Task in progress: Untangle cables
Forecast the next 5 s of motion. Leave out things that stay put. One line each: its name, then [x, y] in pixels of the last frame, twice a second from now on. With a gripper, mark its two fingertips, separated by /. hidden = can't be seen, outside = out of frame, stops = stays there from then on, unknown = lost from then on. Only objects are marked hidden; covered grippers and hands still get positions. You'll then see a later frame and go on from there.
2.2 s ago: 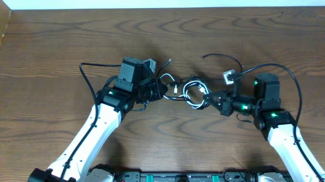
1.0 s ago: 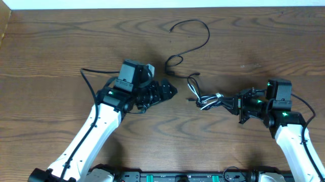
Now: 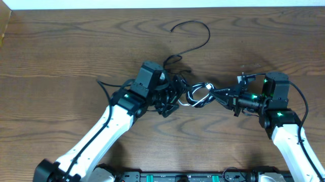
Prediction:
white cable: [198, 96] [198, 96] [195, 90] [188, 86] [189, 85] [192, 88] [191, 92] [189, 93] [190, 97] [191, 100] [191, 101]
long thin black cable: [186, 56] [186, 56] [185, 53] [182, 52] [182, 52] [183, 53] [183, 56] [179, 59] stops
coiled black cable: [199, 95] [200, 96] [195, 90] [189, 85] [189, 84] [192, 87] [191, 92] [190, 93] [191, 97] [191, 100] [191, 100]
robot's left gripper: [180, 105]/[193, 88] [193, 93]/[195, 91] [186, 86]/[187, 85] [178, 79]/[179, 79] [183, 78]/[184, 78] [183, 82]/[184, 82] [182, 83]/[183, 82] [174, 84]/[175, 84] [161, 92]/[177, 84] [166, 103]/[186, 99] [176, 106]/[191, 92]
robot's right gripper: [210, 92]/[210, 92] [209, 94]/[209, 94] [210, 89]/[213, 93] [197, 97]/[202, 99] [190, 95]/[195, 99] [197, 101]/[197, 101] [208, 106]/[208, 106] [208, 105]/[208, 105] [206, 104]/[206, 104] [204, 105]/[204, 105] [203, 105]/[203, 105]

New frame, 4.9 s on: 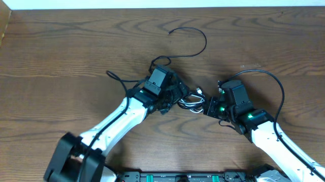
white cable: [191, 101] [193, 102] [194, 105] [190, 94] [190, 93] [194, 94] [198, 99] [203, 99] [193, 100] [189, 101] [188, 105]
long thin black cable: [178, 59] [176, 59] [182, 62] [183, 60] [185, 57] [189, 59] [191, 60] [195, 55] [192, 55] [192, 55] [194, 59]
coiled black cable: [191, 100] [192, 101] [193, 104] [196, 97] [192, 94] [196, 95] [199, 99] [206, 102] [194, 100] [192, 103] [189, 107]
robot's left gripper: [174, 103]/[190, 89] [187, 105]/[188, 105] [186, 101]/[186, 100] [184, 87]/[185, 87] [186, 85]/[186, 85] [191, 88]/[192, 88] [195, 91]/[196, 92] [192, 90]/[195, 91] [185, 93]/[193, 92] [185, 95]/[196, 94] [174, 87]/[188, 90]
robot's right gripper: [204, 105]/[204, 105] [204, 108]/[204, 108] [217, 117]/[217, 117] [211, 108]/[222, 115] [199, 99]/[210, 103] [206, 100]/[208, 100] [218, 110]/[218, 110] [220, 108]/[220, 108] [205, 102]/[205, 102] [200, 103]/[200, 103] [196, 110]/[196, 110]

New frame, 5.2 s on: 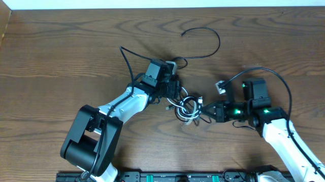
white cable: [187, 107] [189, 110] [191, 112] [191, 113] [194, 111] [197, 110] [192, 93] [189, 89] [188, 93] [192, 99] [201, 103]
long thin black cable: [194, 61] [195, 62] [195, 63] [195, 63] [193, 63] [192, 63] [183, 61] [177, 63] [175, 65] [176, 67] [177, 79]
coiled black cable: [187, 108] [190, 111] [192, 113] [192, 113] [195, 112] [198, 111] [196, 94] [193, 89] [193, 93] [196, 98] [201, 98]
robot's left gripper: [170, 85]/[181, 87] [168, 89]/[180, 95] [172, 77]/[183, 93] [185, 85]/[192, 104] [193, 91]/[198, 110] [198, 100]/[199, 104] [188, 74]/[189, 75] [175, 87]/[177, 87] [181, 90]/[182, 90] [182, 92]/[184, 92] [192, 97]/[195, 98]
robot's right gripper: [202, 110]/[202, 110] [208, 110]/[208, 110] [207, 115]/[207, 115] [207, 116]/[207, 116] [207, 117]/[207, 117] [207, 119]/[207, 119] [209, 119]/[212, 119] [204, 113]/[208, 113] [201, 101]/[205, 102] [193, 103]/[196, 105] [212, 107]/[212, 107]

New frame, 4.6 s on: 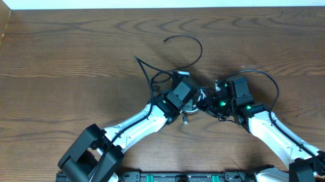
white cable: [193, 101] [203, 104] [202, 104] [202, 104] [202, 105] [202, 104] [198, 100] [194, 90] [194, 90] [194, 89] [194, 93]
long thin black cable: [176, 67] [177, 82] [176, 82] [176, 81] [176, 81] [176, 81] [174, 79] [172, 79] [172, 80] stops
coiled black cable: [197, 100] [203, 98] [203, 98] [204, 98] [205, 99] [205, 99] [198, 91] [194, 83] [194, 82] [193, 81] [191, 81]
robot's left gripper: [183, 94]/[185, 94] [191, 93]/[194, 94] [178, 83]/[193, 89] [185, 85]/[201, 91] [189, 86]/[201, 91] [191, 90]/[199, 93] [187, 86]/[188, 86] [181, 76]/[182, 77] [180, 78]/[181, 78] stops
robot's right gripper: [198, 105]/[199, 106] [217, 106]/[217, 106] [219, 103]/[219, 103] [214, 107]/[218, 109] [213, 109]/[219, 111] [213, 109]/[219, 111] [212, 112]/[216, 113] [210, 112]/[213, 113] [204, 105]/[208, 105] [187, 108]/[191, 109] [186, 102]/[186, 102]

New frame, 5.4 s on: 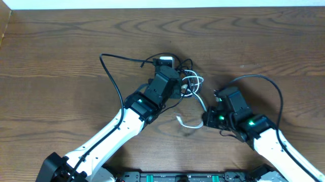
white cable: [193, 96] [196, 94] [196, 96] [201, 98] [207, 93] [209, 92] [212, 94] [219, 100] [220, 100] [217, 99] [215, 102]
long thin black cable: [169, 82] [168, 82] [168, 86] [170, 92] [176, 94] [182, 96] [186, 98] [189, 105] [192, 110] [193, 113] [192, 118]
coiled black cable: [188, 81] [188, 81] [190, 83] [200, 88] [206, 85] [208, 83] [210, 84] [218, 90] [217, 94] [213, 95] [211, 97]
robot's left gripper: [172, 77]/[174, 77] [173, 77]/[174, 77] [175, 78]/[176, 78] [191, 83]/[192, 83] [204, 82]/[205, 83] [198, 78]/[199, 79] [200, 78]/[201, 78] [213, 87]/[213, 87] [192, 66]/[198, 72] [183, 78]/[194, 82] [194, 87]/[209, 97]
robot's right gripper: [204, 117]/[204, 117] [238, 116]/[239, 117] [207, 103]/[218, 103] [210, 97]/[218, 99] [224, 105]/[232, 110] [213, 101]/[225, 103] [212, 98]/[224, 99] [218, 96]/[218, 96] [227, 102]/[227, 102] [219, 100]/[220, 100] [217, 103]/[217, 103]

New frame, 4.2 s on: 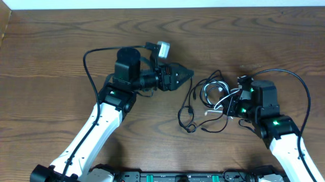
white cable: [218, 98] [216, 100] [214, 103] [189, 87] [170, 78] [180, 93] [185, 103] [188, 105] [194, 103] [178, 102] [176, 99]
long thin black cable: [194, 110] [193, 115] [192, 120] [178, 107] [166, 98] [163, 109] [160, 116] [160, 116] [161, 115] [160, 114] [156, 115]
coiled black cable: [214, 94] [212, 96] [211, 98] [185, 81] [167, 70] [180, 84] [187, 94] [188, 94] [195, 92] [185, 90] [186, 87]
robot's left gripper: [184, 70]/[193, 74] [188, 84]/[201, 92] [198, 89]/[207, 95] [191, 82]/[192, 82] [163, 62]/[164, 62] [183, 81]/[183, 82] [186, 87]/[187, 87] [187, 88]/[187, 88] [183, 80]/[184, 81] [177, 73]/[178, 73] [186, 72]/[186, 72]
robot's right gripper: [221, 99]/[221, 99] [218, 103]/[218, 103] [215, 105]/[215, 105] [215, 108]/[217, 108] [221, 107]/[231, 109] [204, 97]/[212, 94] [200, 97]/[206, 92] [195, 99]/[195, 99] [231, 103]/[231, 103] [240, 106]/[251, 112] [214, 97]/[230, 91]

